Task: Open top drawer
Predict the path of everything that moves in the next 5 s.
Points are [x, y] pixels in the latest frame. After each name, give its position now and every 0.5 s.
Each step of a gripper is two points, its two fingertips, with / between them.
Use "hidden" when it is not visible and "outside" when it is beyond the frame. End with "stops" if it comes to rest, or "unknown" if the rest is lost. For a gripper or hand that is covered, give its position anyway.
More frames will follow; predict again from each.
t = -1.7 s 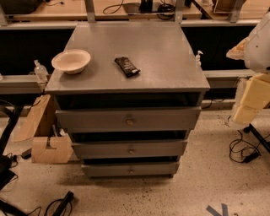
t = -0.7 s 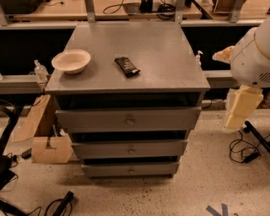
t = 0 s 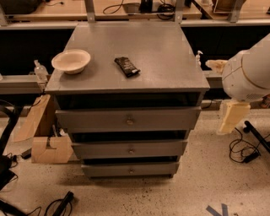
robot gripper: [206, 63]/[221, 133] [201, 69]/[216, 137] [196, 74]/[212, 140] [191, 80]/[207, 143] [185, 89]/[201, 147] [180, 98]/[196, 151] [177, 101]/[194, 151] [172, 101]/[189, 150] [162, 103]/[176, 148] [158, 104]/[169, 142] [159, 108]/[165, 131]

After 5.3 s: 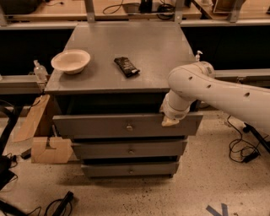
robot gripper: [160, 111]/[163, 125] [162, 116]/[165, 128] [162, 117]/[165, 128] [163, 118]/[165, 130] [163, 120]/[166, 132] [163, 120]/[166, 132] [163, 120]/[166, 132] [163, 120]/[166, 132] [163, 120]/[166, 132] [163, 117]/[168, 137] [163, 107]/[176, 152]

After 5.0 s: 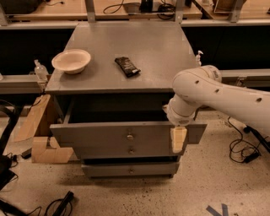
gray wooden drawer: [129, 123] [129, 123] [129, 123] [129, 128] [129, 130] [128, 133] [128, 133] [128, 138] stops
robot gripper: [163, 107]/[176, 152] [163, 110]/[175, 151] [164, 119]/[170, 146] [166, 130]/[170, 147] [167, 134]/[170, 148] [170, 139]/[173, 153] [170, 140]/[173, 154] [172, 149]/[175, 165] [172, 151]/[176, 166] [172, 149]/[177, 170] [171, 142]/[181, 178]

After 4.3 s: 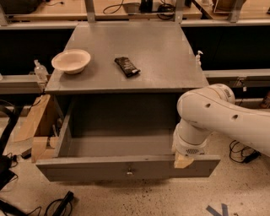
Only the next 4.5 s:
gray wooden drawer: [128, 140] [128, 140] [128, 140] [128, 140] [128, 142] [128, 144] [128, 147] [128, 149] stops
robot gripper: [173, 151]/[176, 167] [172, 144]/[180, 175] [171, 138]/[183, 183] [171, 137]/[184, 187] [173, 148]/[181, 183] [174, 159]/[178, 179] [175, 167]/[178, 182] [175, 170]/[178, 186] [175, 163]/[181, 194] [175, 151]/[184, 206]

